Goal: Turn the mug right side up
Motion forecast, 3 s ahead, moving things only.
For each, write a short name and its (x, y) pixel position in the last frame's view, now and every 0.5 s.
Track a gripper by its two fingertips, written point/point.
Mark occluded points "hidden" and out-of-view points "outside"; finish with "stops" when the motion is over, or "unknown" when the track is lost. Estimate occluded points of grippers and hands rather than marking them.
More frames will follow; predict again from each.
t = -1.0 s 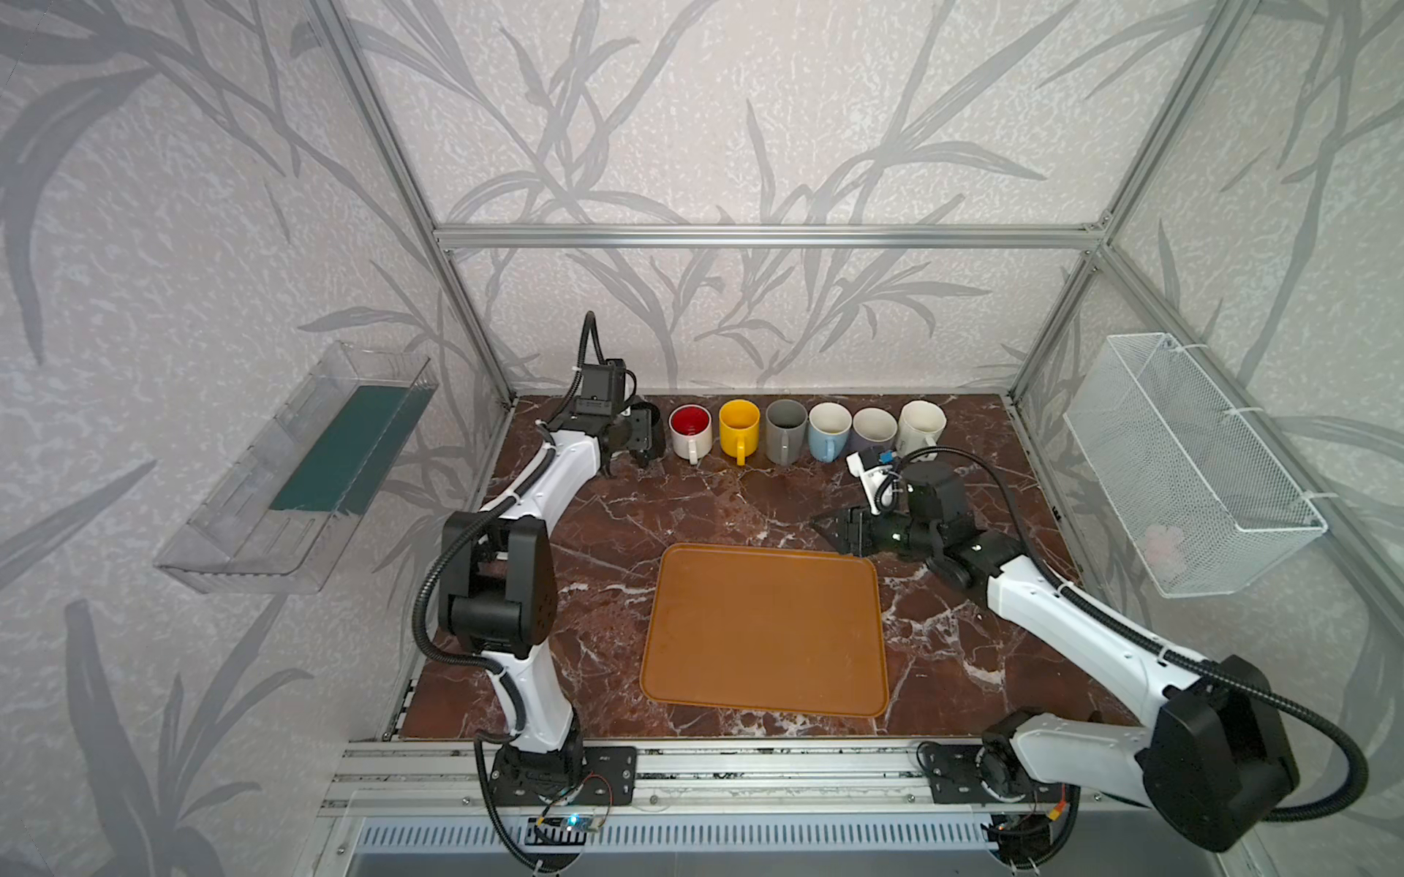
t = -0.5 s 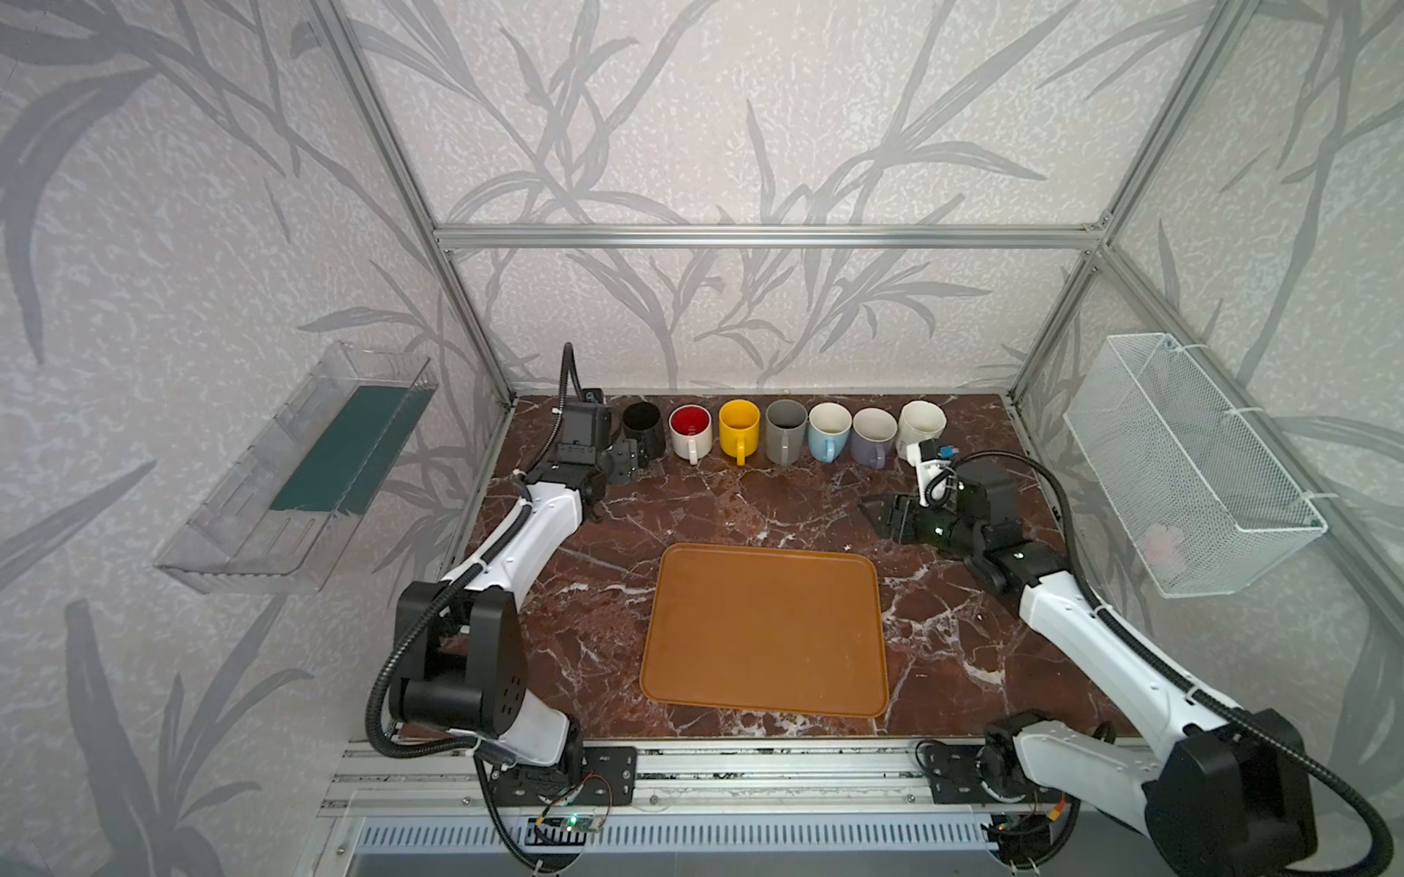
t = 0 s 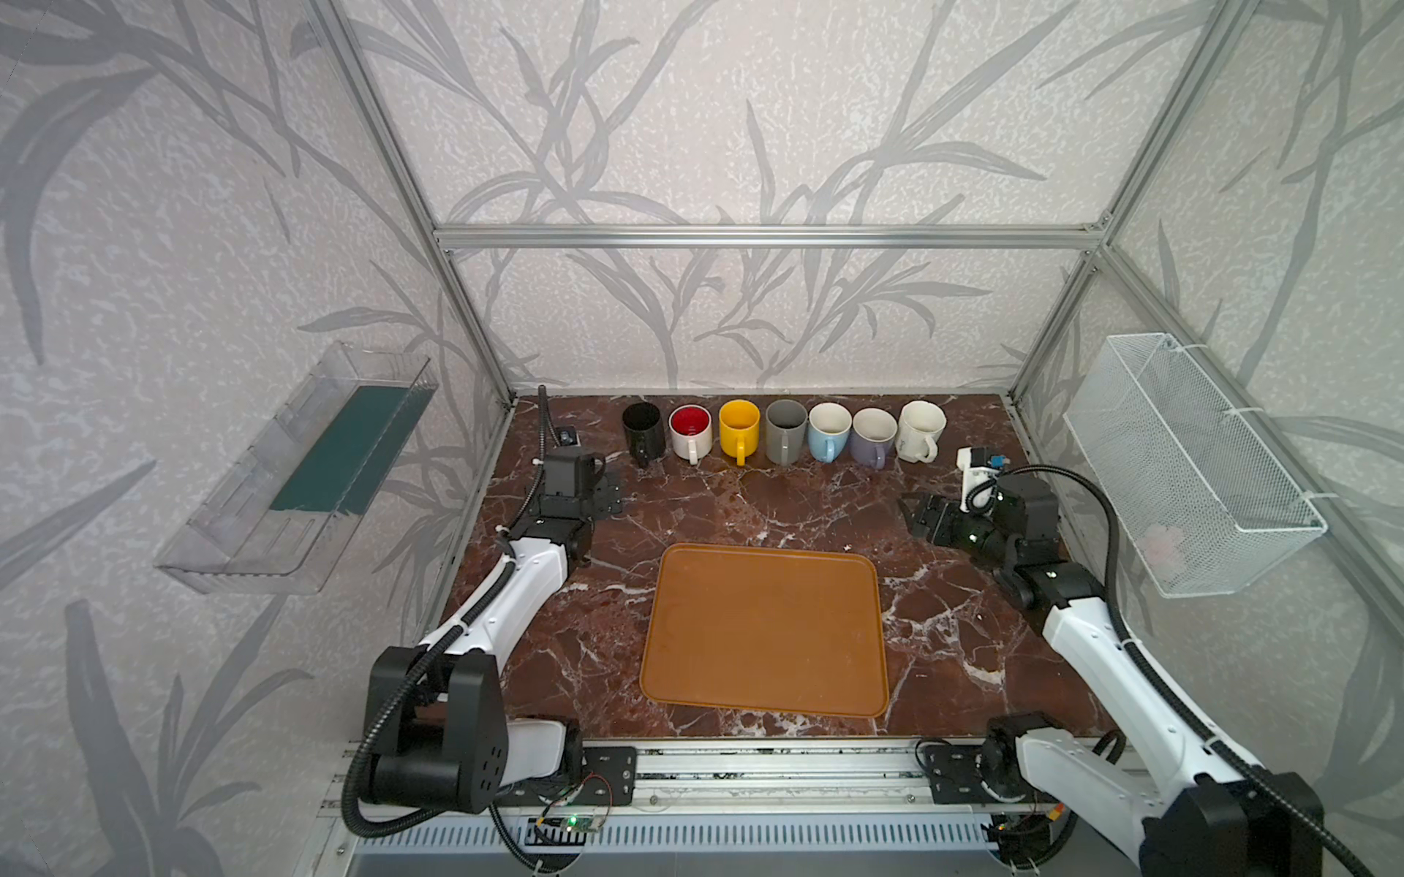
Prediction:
robot's left gripper: (547, 489)/(603, 481) (534, 515)/(587, 502) (544, 525)/(595, 513) (542, 514)/(594, 502) stops
robot's right gripper: (898, 497)/(935, 505) (912, 497)/(960, 508) (925, 492)/(976, 503) (928, 504)/(985, 508) (904, 527)/(955, 524) (904, 516)/(956, 513) (904, 515)/(955, 511)

